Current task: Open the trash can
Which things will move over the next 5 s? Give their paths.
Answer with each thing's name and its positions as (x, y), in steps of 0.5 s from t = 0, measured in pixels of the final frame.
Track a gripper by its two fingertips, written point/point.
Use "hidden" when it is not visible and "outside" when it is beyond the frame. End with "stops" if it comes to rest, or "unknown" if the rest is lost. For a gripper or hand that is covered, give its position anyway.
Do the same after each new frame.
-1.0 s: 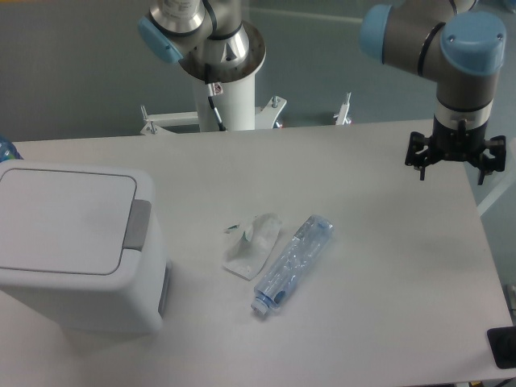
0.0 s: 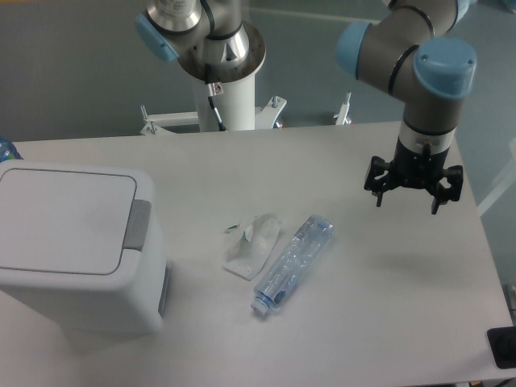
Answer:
white trash can lid: (64, 221) (64, 221) (64, 221) (64, 221) (64, 221) (64, 221) (64, 221) (64, 221) (5, 198) stops
gripper: (432, 208)/(381, 202) (426, 210)/(375, 204) (418, 218)/(367, 214) (338, 244)/(280, 245) (236, 230)/(171, 225) (216, 235)/(155, 230) (209, 237)/(148, 232) (208, 238)/(147, 233) (207, 238)/(147, 232) (261, 234)/(203, 232) (377, 231)/(325, 229)

